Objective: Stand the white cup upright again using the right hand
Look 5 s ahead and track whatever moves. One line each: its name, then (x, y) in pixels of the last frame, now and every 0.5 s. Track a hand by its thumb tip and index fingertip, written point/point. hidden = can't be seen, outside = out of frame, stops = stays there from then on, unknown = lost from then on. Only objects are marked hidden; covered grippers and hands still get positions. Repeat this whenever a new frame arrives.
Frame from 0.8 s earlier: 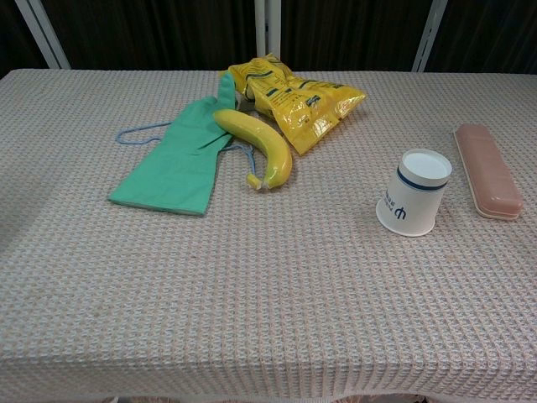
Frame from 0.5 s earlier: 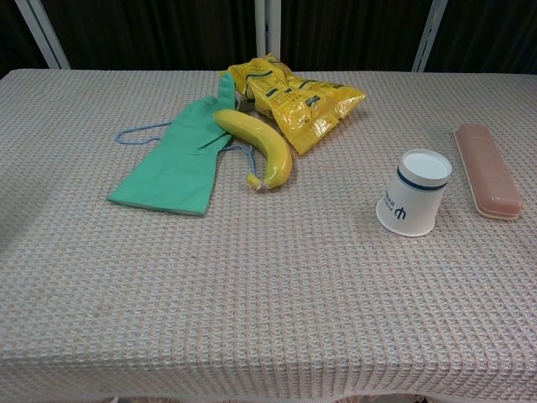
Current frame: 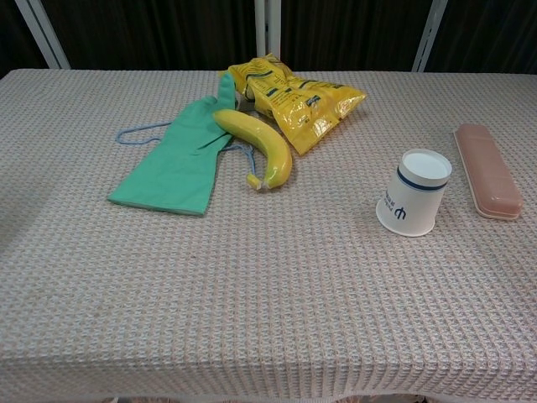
white paper cup: (413, 194) (413, 194) (413, 194) (414, 194) (405, 183) (377, 163) (356, 173) (347, 186) (349, 189) stops
right robot hand: outside (493, 193)/(388, 101) (464, 206)/(362, 126) (440, 211)/(374, 165) (422, 200)/(387, 164) (385, 179)/(371, 135) (395, 193)/(366, 111) (392, 209)/(343, 106) (361, 216)/(305, 126) (351, 221)/(302, 154) (343, 217)/(318, 177)

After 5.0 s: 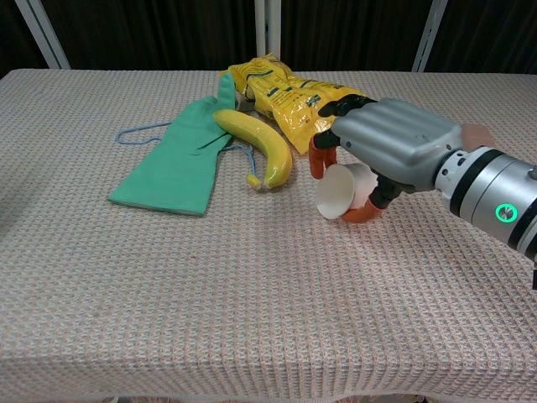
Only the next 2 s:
white paper cup: (353, 188) (353, 181) (357, 180) (381, 201) (397, 205)
right robot hand: (343, 217)/(318, 177) (346, 185)/(330, 150) (353, 169)/(343, 135) (384, 205)/(370, 148) (428, 219)/(409, 104)

